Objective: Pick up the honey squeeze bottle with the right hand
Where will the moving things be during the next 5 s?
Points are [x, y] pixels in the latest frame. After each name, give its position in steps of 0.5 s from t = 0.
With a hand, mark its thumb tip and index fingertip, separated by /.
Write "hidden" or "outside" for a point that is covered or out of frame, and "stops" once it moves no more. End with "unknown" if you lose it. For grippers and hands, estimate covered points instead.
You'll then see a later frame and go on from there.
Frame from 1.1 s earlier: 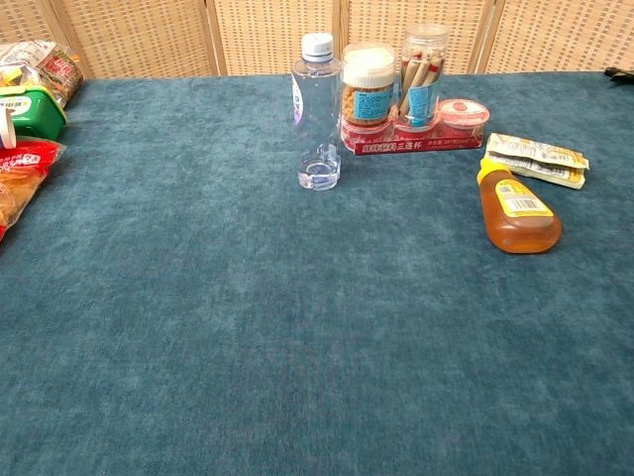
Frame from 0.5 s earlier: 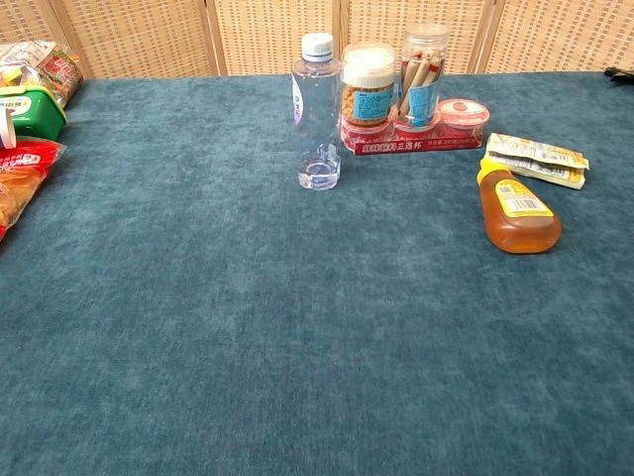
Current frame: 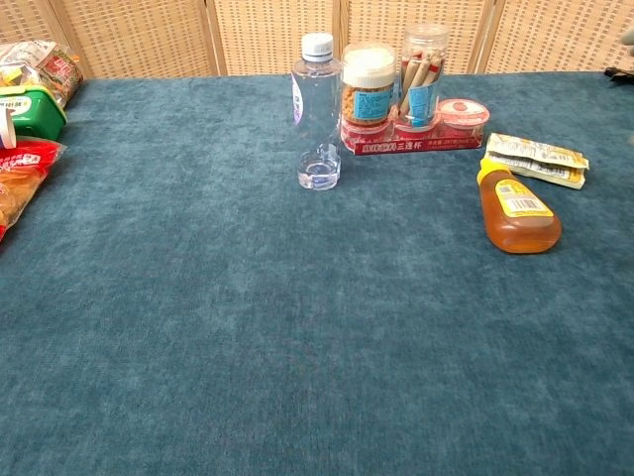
honey squeeze bottle with yellow cap: [518, 208] [518, 208] [518, 208] [519, 207] [525, 202] [535, 182] [536, 184] [536, 184] [553, 199] [564, 156] [574, 50]
right robot hand: [629, 141]/[619, 40] [515, 167]/[517, 68] [464, 182]/[476, 88] [470, 200]/[486, 108] [499, 217]/[514, 123] [558, 199]/[576, 110] [521, 226]/[528, 141] [508, 229]/[511, 148] [535, 237]/[524, 162] [551, 197]/[538, 116] [560, 69]/[549, 34]

